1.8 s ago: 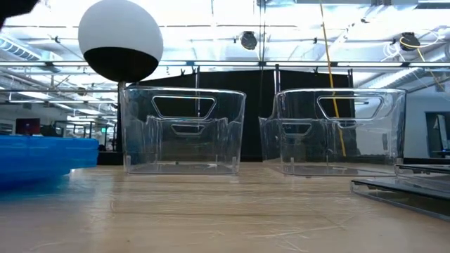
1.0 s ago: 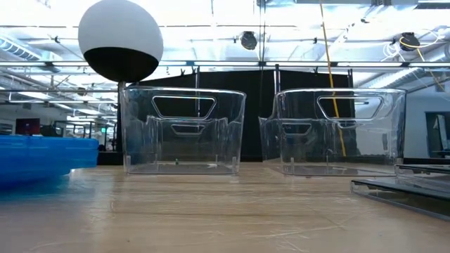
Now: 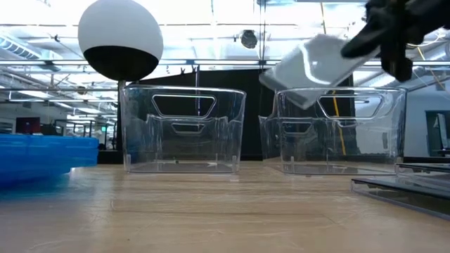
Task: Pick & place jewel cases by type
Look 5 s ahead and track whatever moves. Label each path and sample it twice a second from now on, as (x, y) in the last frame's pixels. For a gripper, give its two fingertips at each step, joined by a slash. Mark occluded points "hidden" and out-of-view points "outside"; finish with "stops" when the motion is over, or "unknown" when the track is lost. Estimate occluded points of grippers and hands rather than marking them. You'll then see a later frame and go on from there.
clear jewel case: (314, 70) (321, 105) (327, 133) (331, 135) (333, 136) (335, 140) (341, 168) stops
clear plastic bin: (335, 131) (335, 130) (337, 129) (344, 129) (348, 130) stops
right gripper: (342, 52)/(345, 56) (339, 84)/(343, 88) (338, 110)/(343, 113) (345, 110)/(351, 115) (348, 110)/(356, 115) (356, 107)/(368, 116) (366, 101)/(375, 117) (357, 31)/(354, 58) outside outside outside

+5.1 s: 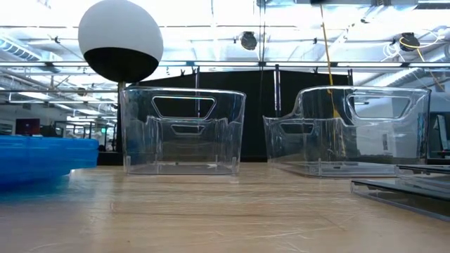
blue disc case: (35, 146) (35, 146) (35, 146) (35, 146) (35, 146) (35, 146) (35, 146) (44, 147) (55, 147) (70, 147) (86, 147)
blue disc case: (34, 162) (34, 162) (34, 162) (34, 162) (34, 162) (34, 162) (34, 162) (38, 163) (43, 164) (52, 166) (62, 169)
clear plastic bin: (349, 131) (349, 131) (349, 131) (349, 131) (349, 131) (349, 131) (349, 131) (349, 131) (349, 131) (353, 132) (361, 133)
right gripper: outside outside outside (95, 39)/(105, 72) (100, 74)/(114, 101) (106, 118)/(125, 137) (113, 163)/(136, 173) (133, 156)/(151, 169) (157, 138)/(167, 155) (206, 107)/(207, 132) (268, 60)/(260, 99)

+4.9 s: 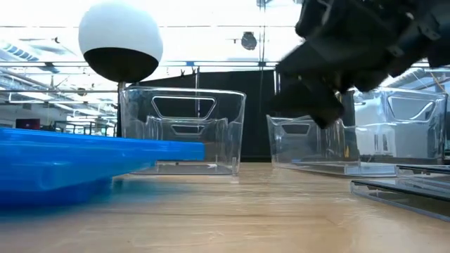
blue disc case: (86, 147) (86, 147) (86, 147) (86, 147) (93, 146) (98, 145) (105, 140) (124, 129) (139, 81) (199, 23) (241, 27)
right gripper: (276, 68)/(268, 105) (240, 26)/(229, 75) (217, 69)/(226, 117) (198, 114)/(210, 151) (196, 119)/(210, 159) (193, 134)/(212, 171) (173, 126)/(195, 165) (154, 98)/(169, 118) (161, 40)/(171, 51) outside (248, 32)/(252, 28)

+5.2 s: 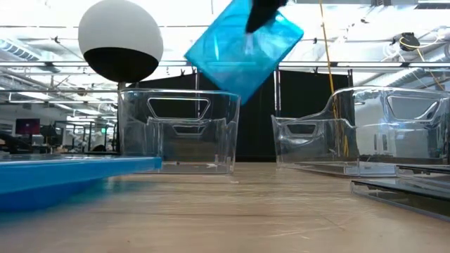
blue disc case: (244, 44) (209, 61) (193, 80) (196, 38) (183, 14) (191, 18) (200, 42) (186, 23) (170, 11) (164, 5) (161, 2)
right gripper: (248, 32)/(252, 28) (214, 48)/(217, 44) (198, 67)/(202, 63) (207, 24)/(211, 21) outside outside (212, 18)/(216, 15) (207, 2)/(211, 0) outside outside outside
left gripper: outside outside outside outside outside outside outside outside (147, 17)/(151, 23) (145, 18)/(147, 16) (144, 15)/(146, 13)

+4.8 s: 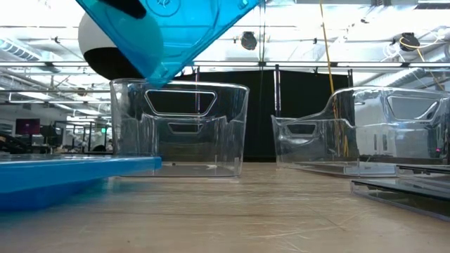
blue disc case: (162, 3) (158, 1) hidden hidden hidden hidden hidden hidden hidden hidden (204, 8)
left gripper: (144, 15)/(146, 13) outside outside outside outside outside outside outside outside outside (99, 52)/(97, 60)

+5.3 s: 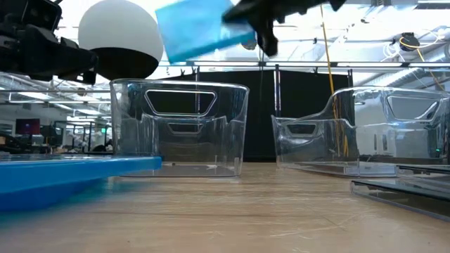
blue disc case: (204, 27) (201, 77) (192, 109) (196, 126) (193, 124) (188, 121) (192, 127) (195, 129) (193, 142) (190, 156) (188, 167)
right gripper: (222, 18)/(226, 24) (213, 63)/(217, 69) (202, 89)/(207, 98) (206, 102)/(213, 108) (202, 99)/(210, 105) (200, 91)/(207, 100) (199, 91)/(212, 105) (198, 90)/(214, 109) (203, 80)/(217, 103) (209, 71)/(220, 96) (213, 63)/(222, 91)
left gripper: (96, 55)/(94, 63) (96, 56)/(94, 65) (96, 56)/(94, 65) (96, 56)/(94, 65) (96, 56)/(94, 64) (96, 56)/(94, 64) (96, 56)/(94, 64) (96, 56)/(94, 64) (96, 60)/(94, 68) (96, 64)/(93, 71) (96, 67)/(93, 74)

